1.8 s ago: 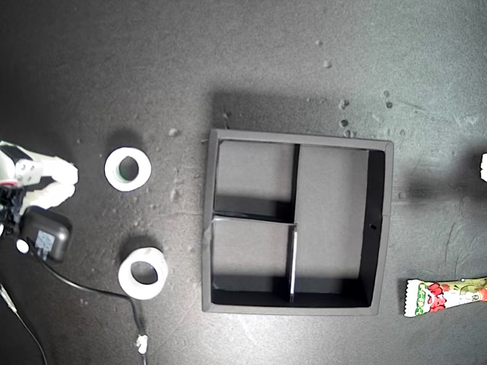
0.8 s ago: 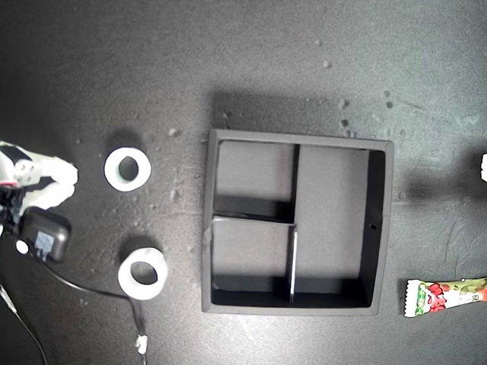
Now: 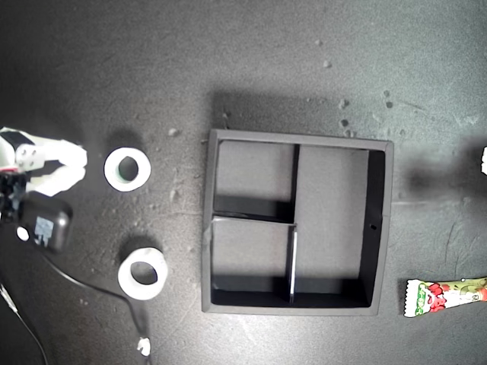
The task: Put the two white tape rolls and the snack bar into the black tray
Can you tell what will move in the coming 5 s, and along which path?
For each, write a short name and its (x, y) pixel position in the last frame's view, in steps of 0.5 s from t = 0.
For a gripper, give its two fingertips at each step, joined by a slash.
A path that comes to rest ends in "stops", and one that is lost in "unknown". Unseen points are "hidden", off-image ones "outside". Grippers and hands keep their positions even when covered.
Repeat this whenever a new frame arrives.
white tape roll with green core: (128, 169) (128, 169) (128, 169) (128, 169) (127, 169) (118, 167) (124, 149) (199, 196) (244, 252) (252, 280) (248, 277)
left gripper: (85, 158)/(83, 172) (108, 148)/(105, 168) (125, 153)/(118, 178) (119, 199)/(99, 224) (131, 176)/(108, 204) (119, 170)/(106, 195) (122, 152)/(115, 173) (198, 197)/(186, 218) (244, 254)/(236, 271) (253, 283)/(245, 297) (263, 278)/(245, 303)
right gripper: (485, 154)/(483, 167) (475, 154)/(473, 167) (468, 153)/(464, 166) (468, 150)/(465, 163) (464, 160)/(461, 175) (459, 151)/(457, 173) outside (435, 271)/(447, 335) (459, 258)/(467, 315) (458, 268)/(470, 307) (466, 284)/(479, 300)

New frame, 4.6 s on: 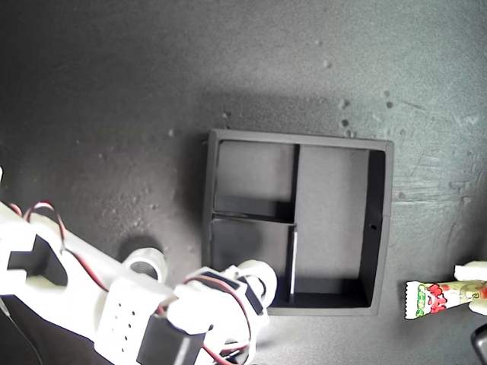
white tape roll with green core: (253, 284) (247, 276) (243, 275) (243, 275) (243, 275) (243, 275) (243, 275) (243, 275) (240, 274) stops
white tape roll: (143, 273) (143, 273) hidden (143, 273) (143, 273) (165, 255) (201, 225) (238, 195) (248, 178) (252, 167) (253, 167)
green wrapped snack bar: (477, 291) (478, 278) (483, 217) (478, 186) (446, 187) (414, 194) (382, 204) (349, 215) (339, 216) stops
black divided tray: (297, 223) (294, 226) (292, 225) (292, 225) (292, 225) (292, 225) (292, 225) (292, 225) (289, 224) stops
left gripper: (253, 287)/(245, 300) (256, 265)/(236, 291) (211, 224)/(191, 256) (149, 278)/(143, 310) (148, 278)/(141, 303) (169, 259)/(161, 281) (205, 227)/(197, 251) (241, 196)/(233, 221) (257, 179)/(251, 204) (254, 169)/(248, 195) (185, 171)/(168, 197)
right gripper: (456, 271)/(470, 306) (469, 269)/(479, 287) (479, 206)/(481, 223) (471, 197)/(479, 182) (427, 188)/(446, 192) (387, 189)/(415, 202) (350, 195)/(386, 213) (313, 201)/(357, 224) outside outside outside

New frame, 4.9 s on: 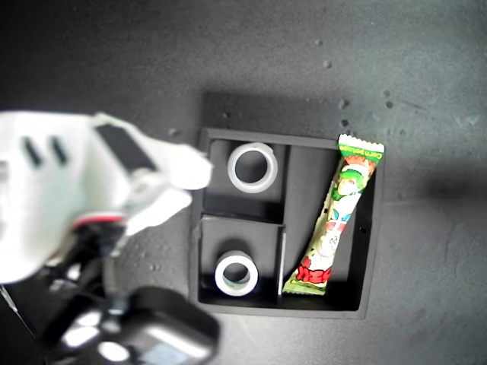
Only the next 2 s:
left gripper: (208, 170)/(189, 198) (90, 175)/(83, 193) (78, 179)/(74, 194) stops
right gripper: outside (473, 153)/(470, 167) (482, 150)/(479, 162) stops

